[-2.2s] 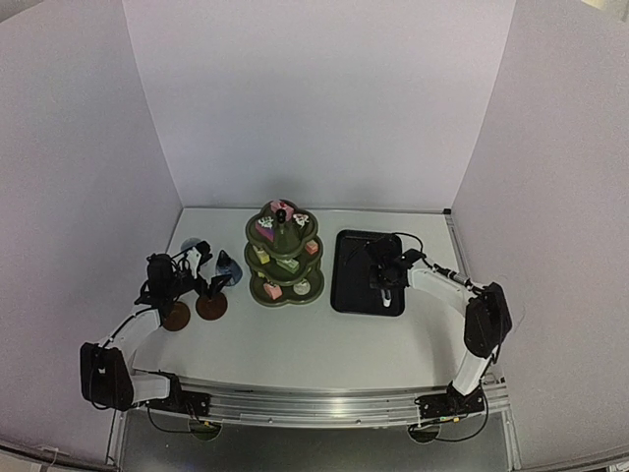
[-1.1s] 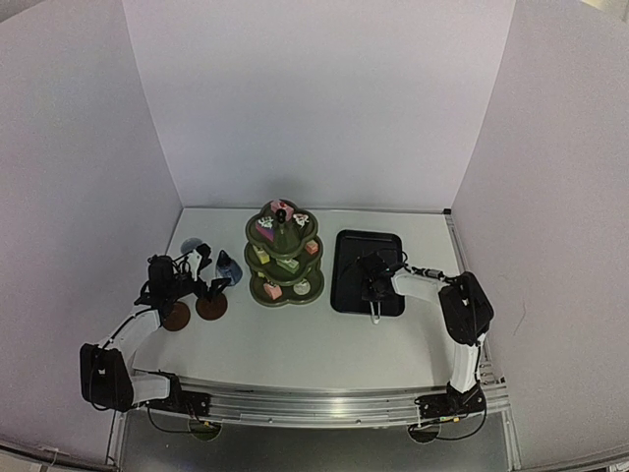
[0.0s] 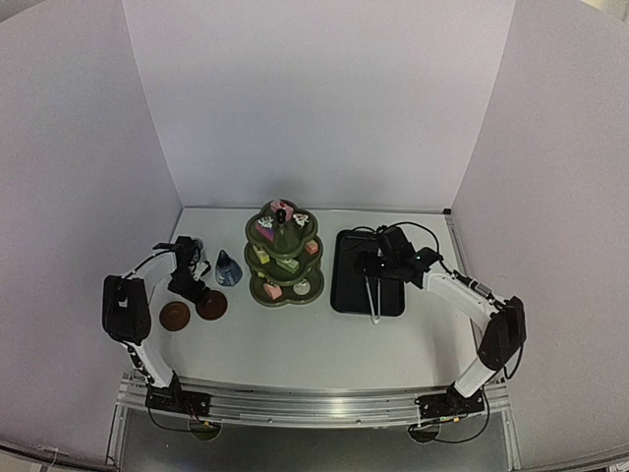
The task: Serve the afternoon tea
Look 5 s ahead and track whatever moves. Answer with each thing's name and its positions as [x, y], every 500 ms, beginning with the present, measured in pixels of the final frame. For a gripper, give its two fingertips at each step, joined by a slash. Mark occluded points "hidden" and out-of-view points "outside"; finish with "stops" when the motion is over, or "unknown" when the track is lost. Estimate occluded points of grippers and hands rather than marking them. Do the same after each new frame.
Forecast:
brown wooden coaster: [211, 305] [211, 305] [222, 318] [252, 342] [295, 344] [308, 343] stops
brown wooden coaster: [175, 316] [175, 316] [175, 316] [175, 316] hidden hidden [175, 316] [175, 316] [175, 316] [178, 317] [194, 327]
left gripper: [203, 302]/[209, 295] [206, 301]/[209, 297] [217, 317]/[220, 313] [248, 341]/[252, 338] [290, 343]/[294, 339] [300, 346]/[305, 340] [282, 346]/[288, 339] [229, 342]/[235, 334] [192, 328]/[198, 322] [171, 316]/[175, 311] [190, 325]/[193, 321]
right gripper: [356, 268]/[370, 265] [349, 266]/[361, 261] [349, 267]/[361, 262] [353, 270]/[364, 264] [351, 276]/[361, 270] [351, 278]/[361, 271] [354, 279]/[364, 272] [360, 282]/[371, 275] [359, 283]/[370, 276] stops

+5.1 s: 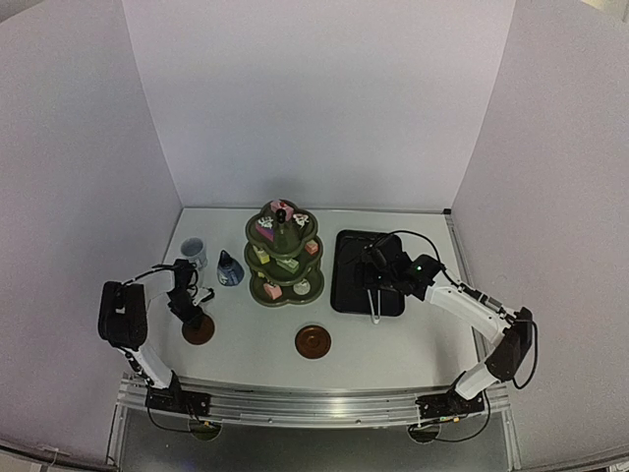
brown wooden coaster: [198, 328] [234, 339] [246, 338] [255, 337] stops
light blue cup: [195, 253] [195, 253] [195, 253] [195, 253] [195, 253] [195, 253] [195, 253] [195, 253] [195, 253] [192, 262] [187, 275]
left gripper: [194, 326]/[197, 323] [231, 336]/[235, 332] [244, 336]/[248, 332] [252, 335]/[256, 331] [250, 333]/[258, 327] [227, 311]/[239, 303] [186, 267]/[196, 260] [185, 260]/[192, 254] [184, 252]/[189, 248] [180, 259]/[184, 256] [174, 272]/[178, 269]
right gripper: [354, 281]/[365, 275] [356, 278]/[366, 273] [355, 277]/[366, 271] [355, 276]/[366, 270] [355, 276]/[366, 270] [355, 276]/[366, 270] [355, 276]/[365, 270] [353, 275]/[364, 269] [352, 274]/[363, 268] [332, 285]/[338, 276] [302, 303]/[300, 290]

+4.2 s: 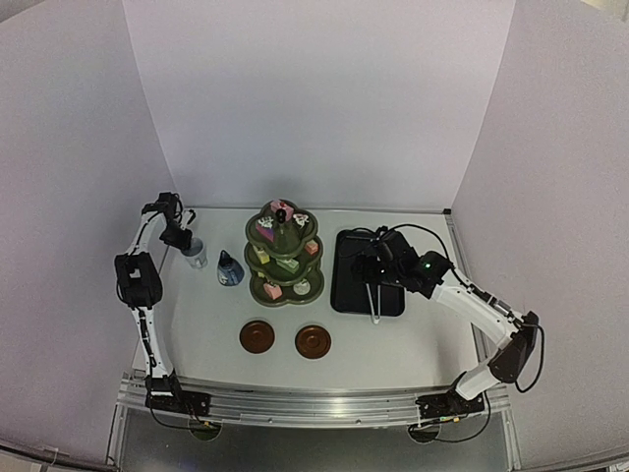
light blue cup: [195, 253] [190, 266] [186, 280] [199, 295] [212, 304] [219, 308] [240, 316] [267, 327] [303, 322] [307, 330] [309, 334]
left gripper: [184, 250]/[188, 247] [178, 263]/[182, 260] [172, 277]/[176, 274] [185, 293]/[189, 290] [202, 302]/[206, 299] [209, 305]/[213, 301] [213, 298]/[217, 294] [217, 288]/[220, 283] [223, 284]/[226, 280] [229, 287]/[233, 282] [228, 286]/[232, 281]
right gripper: [352, 273]/[363, 267] [322, 291]/[325, 281] [292, 309]/[287, 295] [245, 334]/[241, 314] [230, 334]/[229, 315] [230, 329]/[231, 317] [253, 332]/[254, 324] [284, 336]/[285, 331] [321, 330]/[322, 326] [325, 334]/[326, 330] [327, 337]/[328, 333]

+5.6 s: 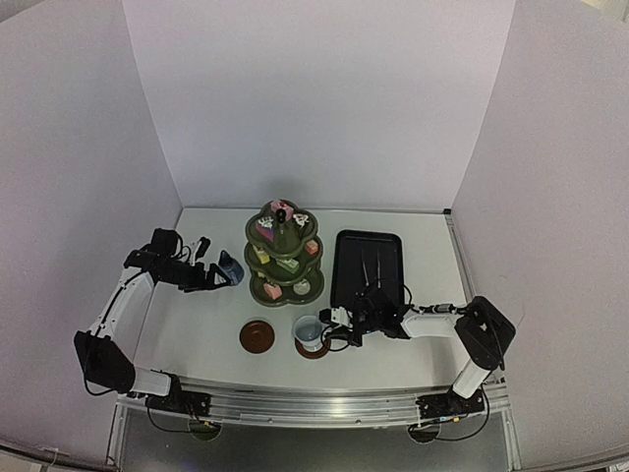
dark blue pitcher: [229, 269] [229, 269] [229, 269] [229, 269] [229, 269] [229, 269] [229, 269] [228, 270] [226, 273] [223, 276] [217, 281]
left gripper: [228, 285]/[231, 280] [227, 284]/[230, 279] [227, 283]/[230, 279] [227, 283]/[230, 279] [225, 276]/[228, 271] [216, 254]/[222, 248] [215, 255]/[223, 250] [221, 265]/[227, 261] [219, 268]/[225, 264] [217, 271]/[223, 267] [211, 276]/[216, 272]
right gripper: [328, 336]/[329, 332] [330, 337]/[331, 333] [330, 337]/[331, 333] [331, 338]/[332, 333] [332, 339]/[334, 329] [332, 337]/[336, 320] [335, 324]/[341, 309] [338, 318]/[345, 303] [337, 317]/[344, 302] [336, 316]/[343, 301] [327, 319]/[334, 304]

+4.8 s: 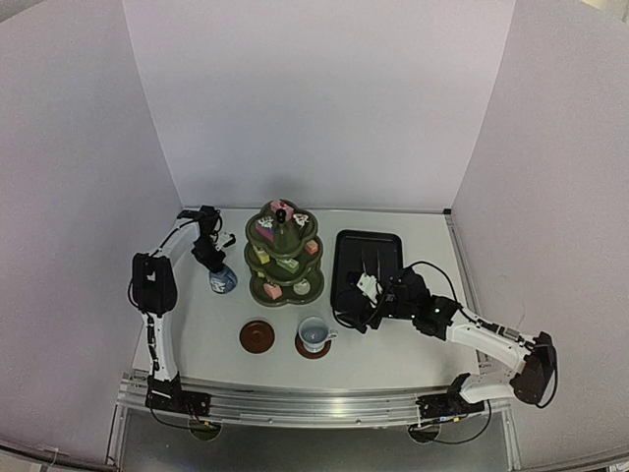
dark blue pitcher: [222, 277] [213, 288] [234, 309] [251, 326] [257, 332] stops
left gripper: [216, 272]/[221, 268] [206, 283]/[211, 279] [226, 304]/[231, 300] [241, 320]/[247, 316] [245, 324]/[251, 321] [246, 324]/[252, 319] [246, 320]/[253, 315] [247, 316]/[253, 311] [215, 296]/[217, 284] [187, 283]/[184, 263] [190, 301]/[188, 281]
right gripper: [335, 316]/[342, 300] [315, 324]/[323, 309] [310, 325]/[318, 311] [302, 327]/[309, 314] [285, 332]/[291, 320] [271, 334]/[276, 323] [271, 334]/[276, 323] [271, 334]/[276, 323] [331, 308]/[333, 296] [393, 290]/[393, 276] [421, 315]/[422, 295]

